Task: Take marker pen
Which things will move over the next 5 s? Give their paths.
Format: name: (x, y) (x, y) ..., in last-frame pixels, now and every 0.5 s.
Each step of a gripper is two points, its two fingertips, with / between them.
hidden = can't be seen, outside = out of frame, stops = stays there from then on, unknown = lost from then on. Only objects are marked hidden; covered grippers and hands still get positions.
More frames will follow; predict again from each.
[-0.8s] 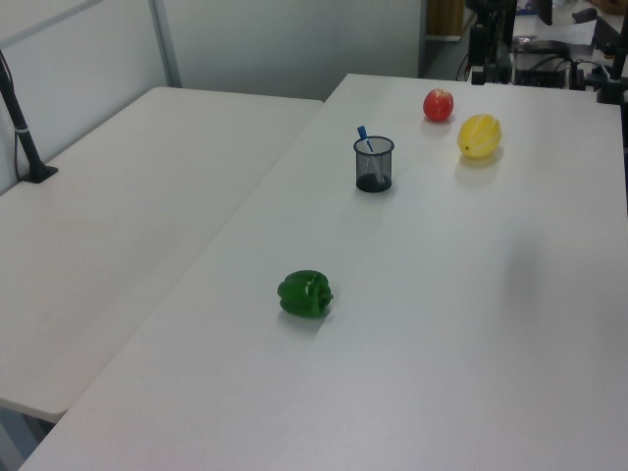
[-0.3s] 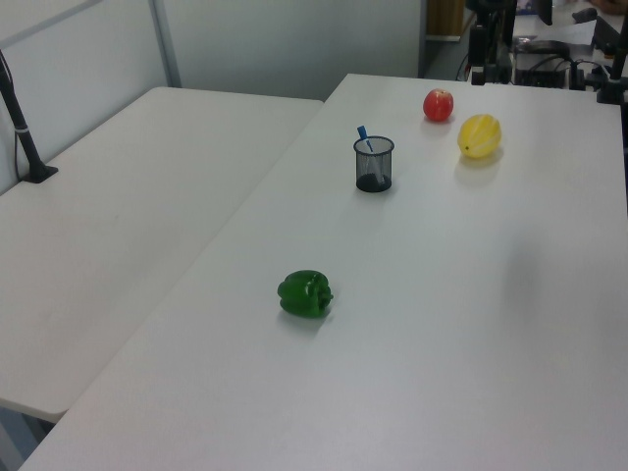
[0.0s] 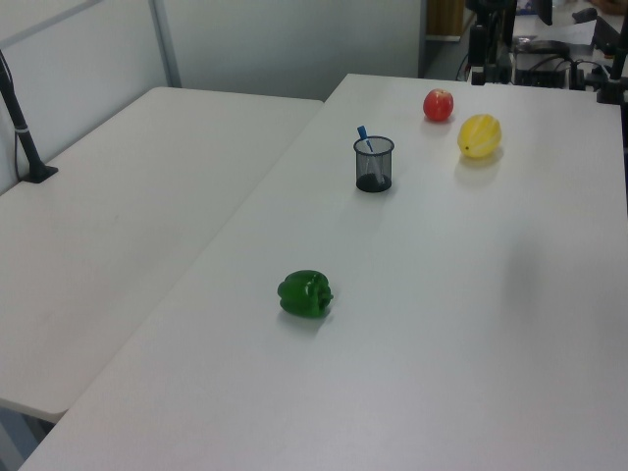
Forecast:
gripper: (487, 63)/(476, 83) (469, 66)/(457, 86) (427, 70)/(411, 87) (410, 77)/(392, 95) (390, 89)/(372, 107) (379, 107)/(361, 124) (369, 120)/(355, 134) (364, 126)/(356, 134) (361, 129)/(356, 134) (360, 129)/(357, 133) (358, 126)/(354, 129)

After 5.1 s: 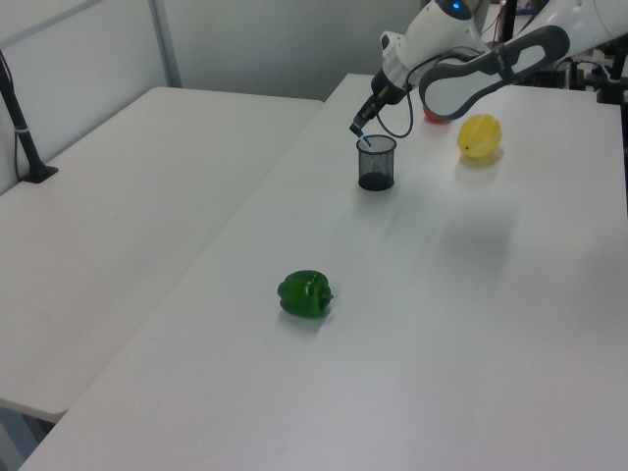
blue and white marker pen: (372, 151) (365, 113) (367, 92) (384, 106) (425, 146) (453, 180) (456, 213) (445, 230) (436, 258) stops
gripper: (357, 124)/(354, 127) (352, 81)/(349, 84) (353, 53)/(349, 56) (363, 76)/(360, 79) (399, 127)/(396, 131) (421, 164)/(419, 168) (421, 200)/(419, 204) (412, 215)/(409, 220) (416, 205)/(403, 225) (413, 196)/(397, 221) (430, 142)/(419, 167)

